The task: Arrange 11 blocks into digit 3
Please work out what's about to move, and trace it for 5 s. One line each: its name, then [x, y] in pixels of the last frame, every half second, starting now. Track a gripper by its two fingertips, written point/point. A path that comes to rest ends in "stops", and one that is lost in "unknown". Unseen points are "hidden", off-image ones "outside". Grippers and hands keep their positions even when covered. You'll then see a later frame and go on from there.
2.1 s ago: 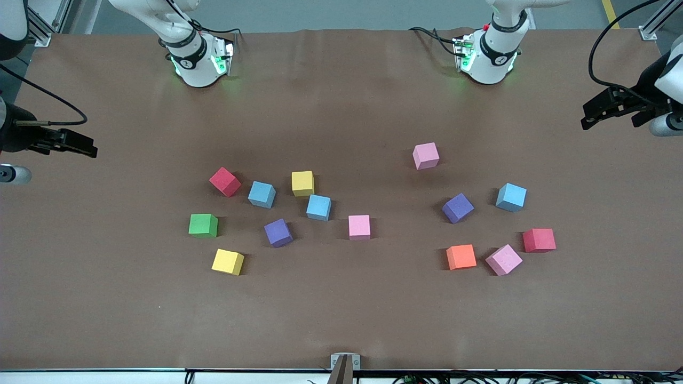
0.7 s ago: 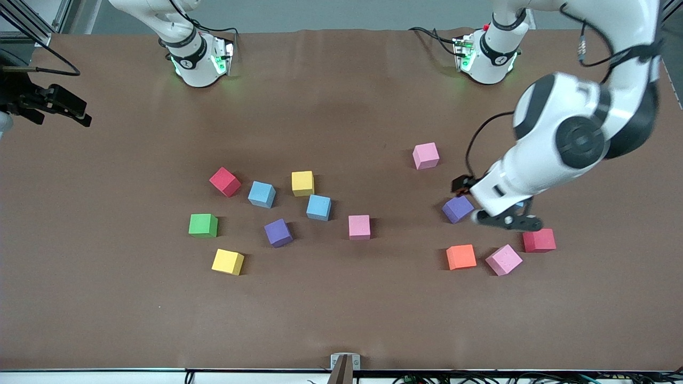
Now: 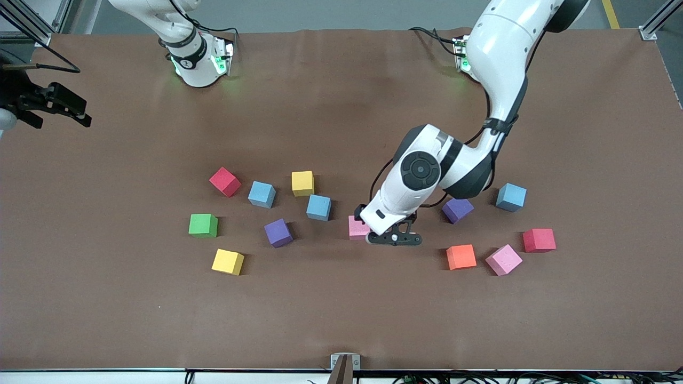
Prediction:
pink block: [360, 226] [360, 226] [360, 226] [360, 226] hidden hidden hidden [350, 153] [348, 153] stops
robot's left gripper: [364, 221]/[395, 223] [353, 221]/[383, 218] [344, 223]/[371, 220] [353, 227]/[372, 226] [369, 225]/[385, 223] [369, 189]/[386, 187] [345, 153]/[360, 150] [343, 151]/[358, 150] [341, 151]/[356, 151] [338, 151]/[353, 151] [335, 151]/[354, 151]
robot's right gripper: [45, 125]/[89, 124] [45, 124]/[89, 123] [45, 124]/[89, 123] [46, 138]/[90, 136] [70, 166]/[110, 165] [102, 158]/[139, 165] [176, 151]/[205, 171] [239, 150]/[249, 178] [273, 159]/[273, 187] [294, 160]/[296, 186] [299, 162]/[302, 188]

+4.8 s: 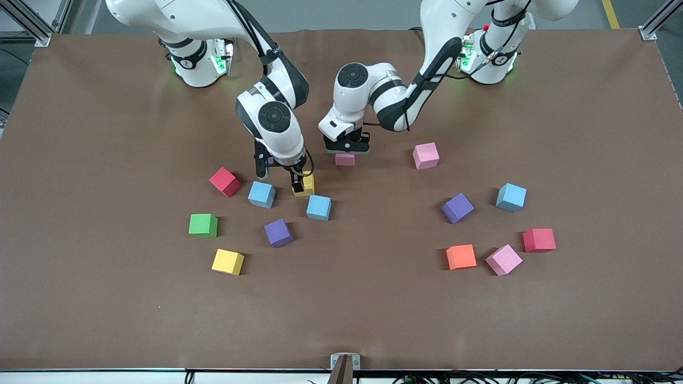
yellow block: [303, 182] [303, 182] [303, 182] [304, 181] [304, 180] [305, 168] [310, 160] [316, 156] [319, 154] stops
robot's left gripper: [337, 151]/[352, 152] [330, 150]/[356, 151] [329, 146]/[358, 146] [357, 150]/[389, 144] [412, 180]/[442, 165] [454, 194]/[480, 173] [460, 194]/[482, 172] [437, 179]/[460, 161] [422, 165]/[447, 154] [417, 160]/[442, 151] [414, 159]/[438, 152]
robot's right gripper: [298, 161]/[301, 187] [300, 164]/[303, 189] [300, 167]/[303, 192] [300, 172]/[303, 192] [302, 174]/[304, 189] [303, 162]/[304, 177] [310, 152]/[310, 167] [314, 150]/[315, 165] [317, 147]/[318, 161] stops

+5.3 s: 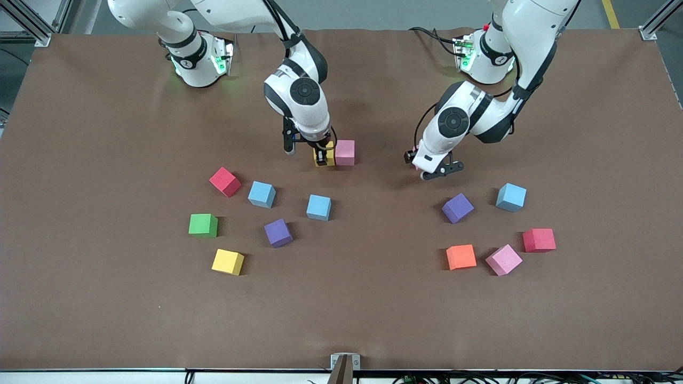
pink block: [424, 158] [420, 162] [408, 165] [403, 163] [398, 163] [392, 162] [379, 159] [372, 158] [370, 156] stops
robot's left gripper: [412, 160]/[434, 154] [412, 167]/[427, 160] [402, 171]/[413, 159] [400, 174]/[405, 159] [400, 175]/[402, 158] [392, 173]/[391, 157] [379, 168]/[378, 152] [371, 168]/[371, 152] [370, 167]/[369, 151] stops

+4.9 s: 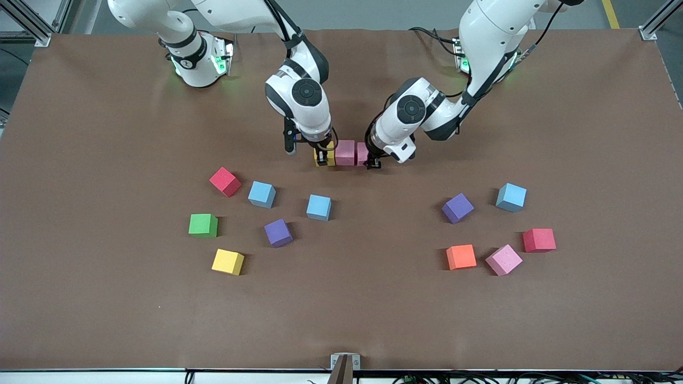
robot's left gripper: [366, 164]/[365, 148] [365, 164]/[364, 149] [362, 165]/[361, 149] [362, 165]/[361, 149] [361, 165]/[361, 149] [362, 167]/[361, 145] [359, 169]/[359, 144] [361, 166]/[363, 139] [374, 186]/[378, 158] [400, 212]/[408, 184] [427, 233]/[441, 208]
robot's right gripper: [323, 147]/[324, 161] [323, 147]/[324, 161] [323, 142]/[325, 165] [323, 140]/[326, 164] [320, 138]/[324, 162] [311, 136]/[316, 161] [290, 149]/[301, 175] [286, 164]/[304, 186] [300, 195]/[326, 208] [301, 206]/[328, 214] [304, 207]/[331, 214]

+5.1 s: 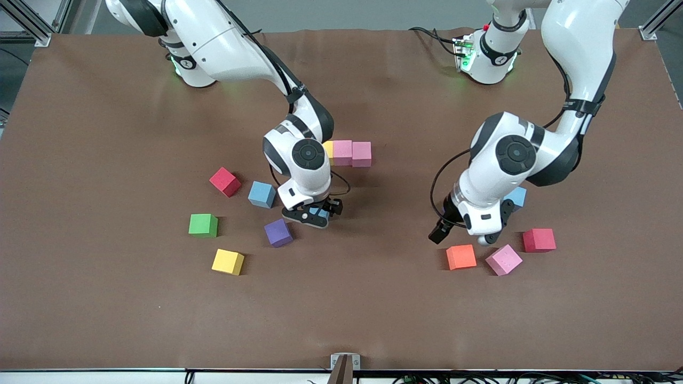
light blue block: [319, 207] [319, 206] [320, 203] [320, 192] [319, 176] [321, 170] hidden hidden hidden hidden hidden
robot's left gripper: [432, 237]/[447, 212] [436, 247]/[457, 227] [450, 249]/[478, 238] [458, 246]/[486, 235] [465, 229]/[491, 214] [467, 219]/[491, 203] [460, 221]/[483, 205] [456, 219]/[478, 204] [452, 215]/[472, 202] [446, 212]/[460, 203] [447, 222]/[461, 212]
robot's right gripper: [305, 206]/[331, 214] [311, 207]/[328, 212] [311, 207]/[328, 209] [312, 195]/[329, 196] [310, 180]/[327, 181] [314, 174]/[330, 175] stops

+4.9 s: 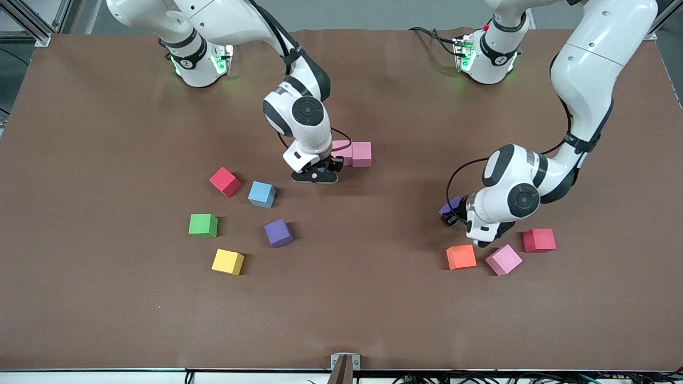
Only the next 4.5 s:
purple block: [455, 211] [461, 218] [469, 220] [482, 216] [488, 214] [488, 212] [479, 207] [463, 206] [454, 213] [453, 215]
robot's left gripper: [446, 217]/[459, 207] [451, 226]/[465, 215] [462, 227]/[478, 215] [474, 222]/[491, 210] [478, 220]/[496, 208] [479, 219]/[497, 207] [469, 215]/[485, 203] [453, 215]/[465, 199] [445, 223]/[456, 206] [444, 224]/[455, 208]
robot's right gripper: [314, 173]/[331, 173] [316, 172]/[332, 172] [316, 172]/[332, 172] [315, 172]/[332, 172] [315, 172]/[332, 172] [311, 173]/[333, 173] [308, 174]/[335, 175] [299, 180]/[327, 183] [260, 198]/[288, 203] [241, 200]/[269, 204]

